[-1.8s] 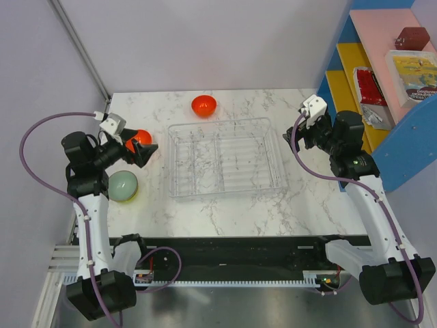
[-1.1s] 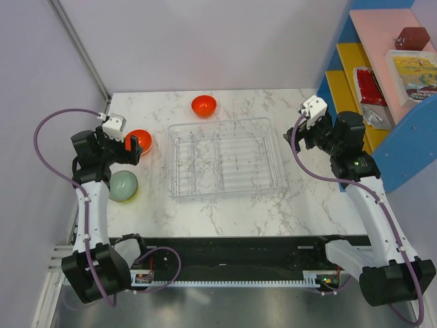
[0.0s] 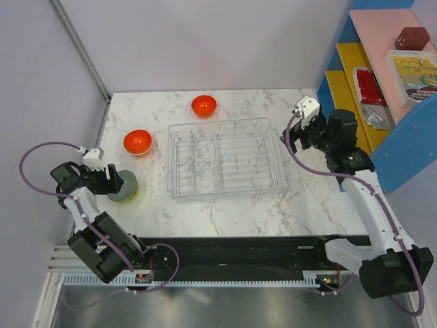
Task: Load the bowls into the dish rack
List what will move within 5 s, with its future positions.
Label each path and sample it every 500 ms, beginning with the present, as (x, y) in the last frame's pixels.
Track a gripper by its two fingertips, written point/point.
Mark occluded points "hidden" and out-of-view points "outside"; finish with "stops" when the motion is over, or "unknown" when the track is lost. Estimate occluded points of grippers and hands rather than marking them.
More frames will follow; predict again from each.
pale green bowl: (123, 186) (123, 186) (124, 186) (127, 184) (129, 183) (128, 178) (136, 160) (169, 148) (201, 146) (212, 146) (214, 146)
robot's left gripper: (105, 181)/(122, 181) (106, 182)/(120, 182) (111, 182)/(118, 182) (115, 180)/(116, 180) (113, 178)/(114, 178) (112, 173)/(113, 173) (115, 151)/(116, 151) (158, 135)/(159, 136) (198, 131)/(199, 132) (208, 129)/(209, 130) (212, 132)/(212, 132)
robot's right gripper: (281, 137)/(300, 120) (281, 138)/(300, 121) (281, 138)/(300, 121) (281, 138)/(300, 121) (281, 138)/(300, 121) (280, 138)/(299, 121) (271, 140)/(288, 124) (250, 131)/(260, 124) (232, 141)/(237, 139) (230, 145)/(234, 144) (229, 146)/(230, 147)

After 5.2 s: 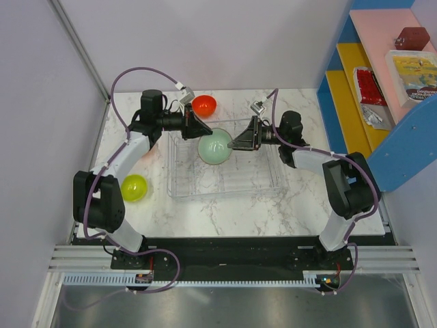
pale green bowl: (215, 146) (215, 147) (216, 147) (216, 148) (216, 150) (216, 150) (217, 155) (218, 155) (229, 138) (234, 131) hidden
robot's left gripper: (212, 131)/(213, 132) (213, 130)/(214, 131) (213, 130)/(214, 130) (213, 133)/(213, 133) (212, 135)/(213, 135) (213, 134)/(213, 135) (213, 133)/(214, 136) (195, 120)/(204, 130) (145, 127)/(159, 130) (131, 146)/(146, 149) (136, 148)/(146, 151)
robot's right gripper: (228, 146)/(228, 148) (226, 146)/(226, 149) (226, 146)/(226, 150) (226, 146)/(225, 152) (226, 146)/(225, 152) (226, 146)/(225, 152) (225, 150)/(227, 156) (225, 151)/(230, 155) (230, 135)/(241, 133) (231, 131)/(244, 121) (217, 139)/(227, 123)

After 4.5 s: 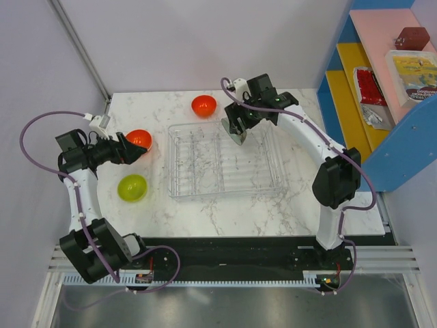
pale green bowl: (234, 131) hidden hidden hidden hidden hidden hidden hidden (203, 141) stops
robot's left gripper: (131, 146)/(146, 149) (136, 148)/(146, 151) (137, 148)/(147, 152) (138, 149)/(147, 152) (138, 149)/(147, 153) (138, 149)/(147, 153) (137, 149)/(147, 153) (127, 149)/(142, 152) (124, 177)/(143, 179) (124, 184)/(142, 186) (113, 180)/(134, 183)
robot's right gripper: (231, 131)/(244, 121) (217, 139)/(227, 123) (209, 147)/(215, 129) (203, 153)/(207, 134) (203, 154)/(205, 135) (201, 155)/(203, 136) (201, 150)/(204, 128) (202, 146)/(209, 124) (212, 132)/(225, 107) (218, 139)/(231, 115) (218, 139)/(230, 115)

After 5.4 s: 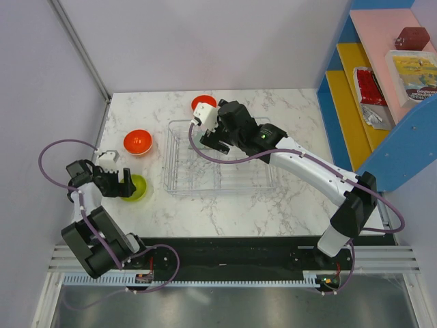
lime green bowl: (132, 188) (135, 189) (138, 177) (156, 153) (175, 144) (180, 145) (181, 145) stops
robot's left gripper: (114, 187)/(134, 188) (124, 188)/(128, 188) (126, 177)/(126, 177) (154, 143)/(154, 143) (172, 132)/(172, 132) (177, 134)/(177, 134) (175, 132)/(175, 132) (180, 134)/(180, 134) (179, 132)/(179, 132) (179, 132)/(179, 132) (176, 128)/(183, 137)
robot's right gripper: (218, 139)/(230, 115) (218, 139)/(230, 116) (211, 138)/(226, 117) (197, 140)/(209, 127) (196, 143)/(201, 144) (195, 138)/(197, 142) (196, 138)/(197, 141) (195, 136)/(196, 140) (191, 143)/(193, 146) stops

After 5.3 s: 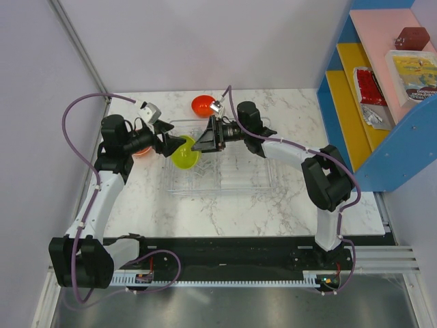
lime green bowl: (185, 152) (196, 149) (207, 141) (207, 156) hidden (207, 162) hidden hidden hidden (203, 167) (203, 164)
robot's left gripper: (174, 126)/(186, 139) (150, 121)/(167, 132) (127, 143)/(144, 146) (129, 150)/(144, 153) stops
robot's right gripper: (192, 150)/(196, 152) (198, 149)/(207, 145) (211, 145)/(219, 132) (212, 169)/(216, 152) (209, 168)/(213, 150) (207, 171)/(210, 153) (204, 174)/(207, 155) (200, 174)/(202, 155) (199, 175)/(201, 154) (198, 176)/(202, 153) (197, 169)/(203, 150)

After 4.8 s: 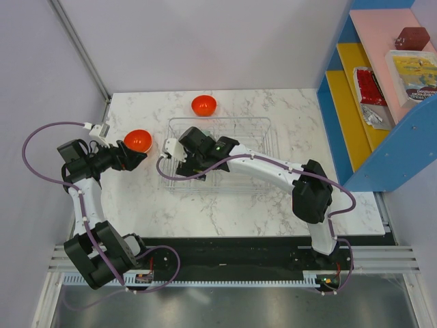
pale green bowl: (203, 138) hidden hidden hidden hidden (204, 138) (205, 137) (212, 135) stops
lime green bowl: (203, 166) (203, 162) (203, 160) (203, 159) (203, 161) (206, 165) (206, 165) (214, 163) hidden hidden (213, 163)
clear wire dish rack: (221, 154) (221, 154) (221, 154) (221, 154) (221, 154) (222, 153) (223, 153) (230, 151) stops
robot's right gripper: (197, 172)/(202, 150) (197, 168)/(202, 149) (195, 167)/(200, 149) (193, 166)/(199, 148) (193, 170)/(198, 152) (194, 175)/(199, 158) (195, 175)/(200, 156) (206, 171)/(212, 149) (207, 170)/(211, 147) (208, 173)/(208, 149) (197, 143)/(209, 119)

